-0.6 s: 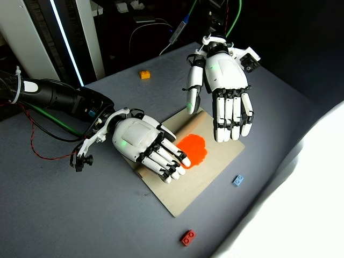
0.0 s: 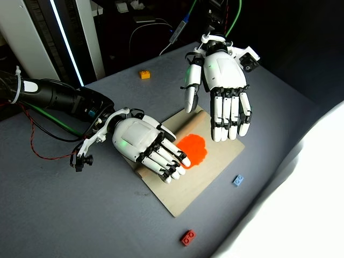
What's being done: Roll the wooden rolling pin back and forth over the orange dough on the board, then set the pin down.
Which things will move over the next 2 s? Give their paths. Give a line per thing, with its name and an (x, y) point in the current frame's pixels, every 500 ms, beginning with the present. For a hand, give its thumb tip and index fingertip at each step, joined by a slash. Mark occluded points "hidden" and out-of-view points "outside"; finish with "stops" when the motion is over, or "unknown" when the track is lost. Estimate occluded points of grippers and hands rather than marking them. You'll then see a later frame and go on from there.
left white robot hand: (175, 139)/(189, 164) (182, 141)/(197, 168) (189, 141)/(207, 172) (192, 140)/(203, 168) (192, 144)/(191, 172)
right white robot hand: (188, 111)/(217, 140) (188, 110)/(217, 139) (184, 110)/(213, 139) (174, 103)/(200, 132) (178, 102)/(195, 116)

